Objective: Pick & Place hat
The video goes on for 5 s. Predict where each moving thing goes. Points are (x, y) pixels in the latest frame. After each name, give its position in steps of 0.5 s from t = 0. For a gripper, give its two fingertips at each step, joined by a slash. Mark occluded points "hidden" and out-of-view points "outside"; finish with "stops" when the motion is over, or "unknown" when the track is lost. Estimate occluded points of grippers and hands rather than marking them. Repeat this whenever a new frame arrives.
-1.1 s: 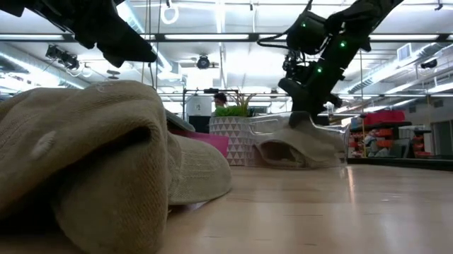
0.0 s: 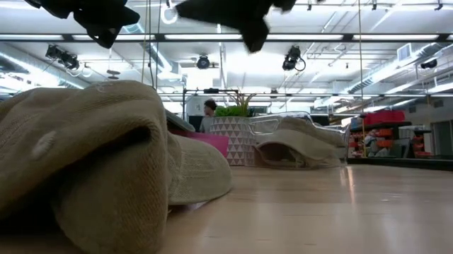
tan baseball cap: (96, 168) (111, 168) (124, 146) (211, 73) (301, 49) (294, 116) (289, 117) (288, 117) (287, 118) (289, 119) (290, 124)
beige baseball cap: (297, 143) (297, 143) (297, 143) (297, 143) (297, 143) (295, 148) (288, 148) stops
clear plastic bin: (296, 141) (296, 141) (296, 141) (296, 141) (296, 141) (292, 142) (285, 142) stops
robot's left gripper: (137, 17)/(126, 2) (137, 19)/(125, 3) (133, 31)/(122, 17) (132, 34)/(120, 21) stops
robot's right gripper: outside/(179, 10) (87, 119)/(119, 120) (142, 143)/(146, 141) (247, 20)/(247, 19) (300, 37)/(300, 37) (291, 106)/(291, 105) (283, 107)/(283, 107) (286, 111)/(288, 105) (295, 94)/(297, 88) (298, 108)/(298, 108) (287, 128)/(287, 128)

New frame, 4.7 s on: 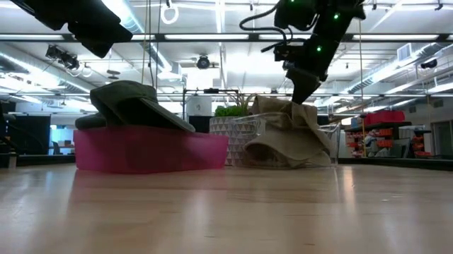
tan baseball cap: (290, 119) (290, 125) (290, 124) (291, 124) (294, 125) (297, 126) stops
robot's left gripper: (131, 37)/(120, 24) (130, 40)/(119, 27) (130, 40)/(119, 28) (130, 40)/(119, 28) (135, 41)/(126, 31) outside outside (103, 31)/(93, 20) (110, 42)/(101, 32) (103, 54)/(90, 45) (102, 59)/(89, 52)
robot's right gripper: (293, 109)/(293, 109) (287, 131)/(287, 131) (263, 81)/(264, 80) (270, 110)/(270, 110) (281, 139)/(281, 139) (287, 26)/(287, 26) outside (362, 24)/(362, 25) (360, 57)/(360, 57) (359, 72)/(359, 72) (362, 84)/(361, 84)

